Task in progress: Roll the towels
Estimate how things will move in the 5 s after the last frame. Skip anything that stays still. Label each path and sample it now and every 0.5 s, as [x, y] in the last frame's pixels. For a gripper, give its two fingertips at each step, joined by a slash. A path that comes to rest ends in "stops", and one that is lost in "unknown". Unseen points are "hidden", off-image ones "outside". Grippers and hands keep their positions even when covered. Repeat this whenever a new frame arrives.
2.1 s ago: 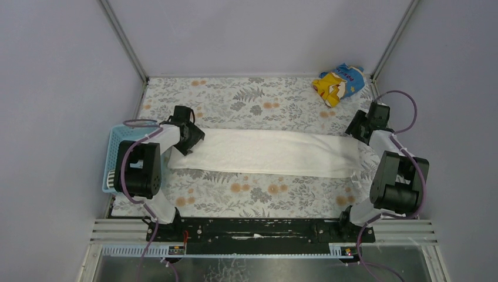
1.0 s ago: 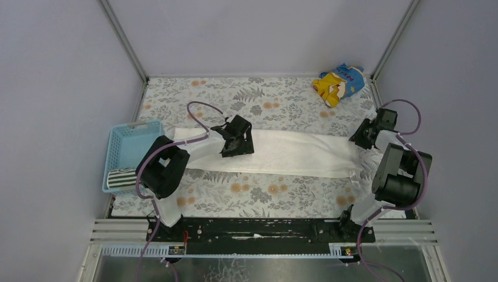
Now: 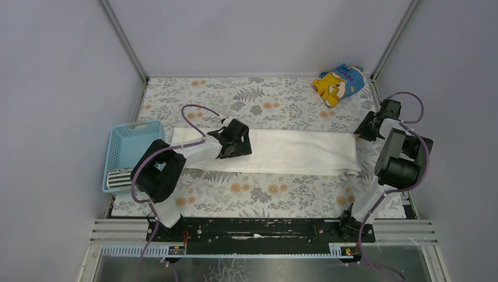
robot's right gripper: [355, 132]/[360, 135] [358, 143]/[366, 151] [357, 157]/[364, 169] [351, 156]/[356, 168] [351, 154]/[356, 168] [345, 157]/[348, 170] [347, 149]/[348, 156] [349, 156]/[349, 157] [356, 168]/[359, 175] [345, 138]/[357, 154] [332, 130]/[343, 144]

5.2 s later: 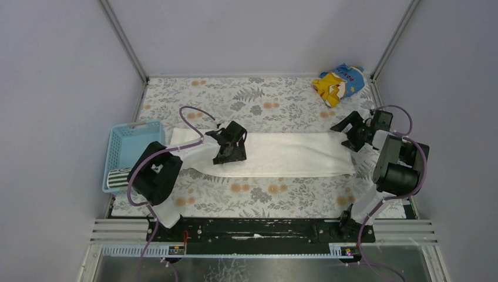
white towel: [261, 153] [261, 153] [261, 152] [265, 151] [268, 150] [272, 149] [280, 148] [298, 144] [291, 145] [283, 144] [275, 145]
robot's left gripper: [222, 162]/[240, 158] [222, 162]/[240, 158] [226, 155]/[244, 152] [202, 135]/[225, 127] [182, 135]/[206, 129] [178, 136]/[202, 130] [176, 137]/[200, 130] [180, 140]/[203, 133] [185, 148]/[208, 140] [194, 157]/[214, 148] [202, 161]/[218, 152]
robot's right gripper: [332, 129]/[342, 142] [340, 118]/[352, 130] [343, 125]/[360, 135] [343, 142]/[355, 147] [341, 147]/[353, 151] [344, 149]/[347, 149] [365, 143]/[365, 143] [395, 125]/[396, 125] [341, 124]/[342, 124] [300, 121]/[301, 122] [266, 129]/[266, 130]

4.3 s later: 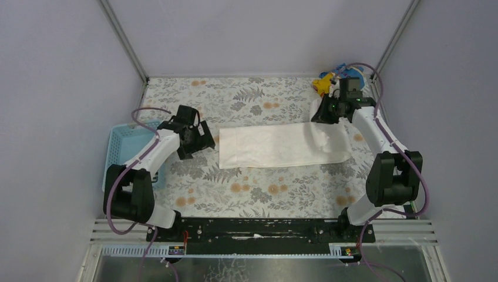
white towel: [286, 144] [278, 145] [272, 145] [270, 145] [269, 146] [267, 146] [266, 146] [264, 146] stops
robot's left gripper: [192, 156]/[213, 147] [200, 159]/[217, 150] [206, 164]/[218, 157] [210, 164]/[219, 159] [211, 164]/[219, 160] [211, 164]/[219, 160] [211, 164]/[219, 160] [212, 164]/[219, 161] [213, 164]/[218, 161] [213, 164]/[218, 162] [203, 158]/[212, 154]
robot's right gripper: [312, 120]/[313, 120] [273, 127]/[274, 127] [256, 129]/[256, 129] [246, 132]/[247, 133] [238, 131]/[239, 131] [233, 138]/[234, 138] [231, 137]/[232, 137] [230, 134]/[230, 135] [227, 135]/[227, 136] [223, 140]/[227, 141] [230, 128]/[240, 129]

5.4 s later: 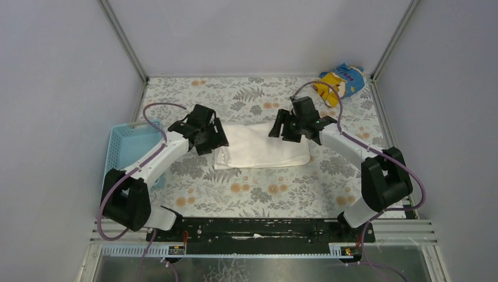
robot's left gripper: [211, 151]/[226, 144] [220, 158]/[232, 155] [202, 163]/[211, 159] [232, 151]/[241, 147] [219, 163]/[225, 160] [217, 162]/[226, 156] [225, 140]/[233, 135] [220, 141]/[225, 135] [215, 146]/[224, 139] [213, 158]/[221, 150] [217, 136]/[225, 129]
robot's right gripper: [269, 135]/[282, 138] [278, 137]/[290, 141] [280, 139]/[292, 142] [285, 137]/[295, 141] [292, 147]/[302, 153] [294, 143]/[303, 150] [285, 119]/[291, 126] [285, 115]/[290, 124] [287, 125]/[290, 134] [284, 153]/[289, 160] [269, 171]/[275, 176]

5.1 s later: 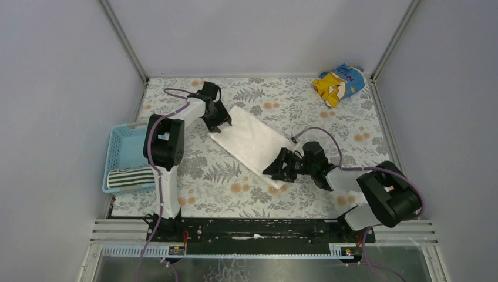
white towel: [253, 146] [254, 145] [257, 144] [248, 145] [248, 144] [247, 143] [244, 143] stops
robot's left gripper: [217, 130]/[227, 124] [215, 124]/[230, 117] [223, 137]/[235, 132] [227, 124]/[243, 122] [225, 114]/[246, 112] [207, 149]/[229, 141] [191, 168]/[209, 154] [194, 174]/[211, 159] [196, 178]/[212, 163] [204, 182]/[221, 168] [209, 176]/[218, 167]
robot's right gripper: [263, 171]/[272, 176] [271, 153]/[283, 152] [282, 164]/[293, 163] [246, 182]/[258, 180] [255, 180]/[268, 172] [258, 180]/[268, 173] [238, 184]/[248, 177] [243, 189]/[251, 175] stops

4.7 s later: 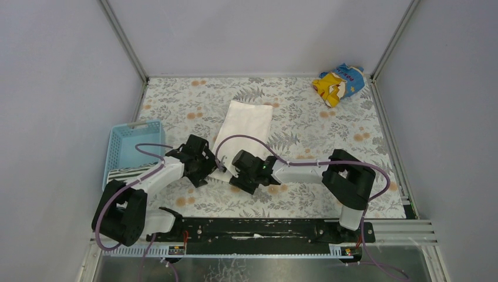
white towel: [242, 143] [243, 144] [244, 149] [244, 153] [244, 156] [245, 157] [245, 157] [246, 156] stops
robot's left gripper: [207, 182]/[221, 168] [210, 174]/[216, 168] [207, 173]/[211, 169] [201, 173]/[206, 168] [200, 163]/[209, 156] [192, 170]/[208, 156] [198, 180]/[213, 166] [203, 192]/[215, 179] [208, 185]/[219, 174] [208, 183]/[217, 173] [210, 180]/[220, 170]
robot's right gripper: [245, 189]/[250, 178] [245, 190]/[249, 179] [244, 190]/[244, 189] [240, 196]/[240, 196] [243, 196]/[243, 196] [248, 194]/[248, 194] [249, 193]/[249, 193] [249, 193]/[249, 193] [248, 192]/[248, 193] [249, 183]/[253, 183] [238, 189]/[244, 181]

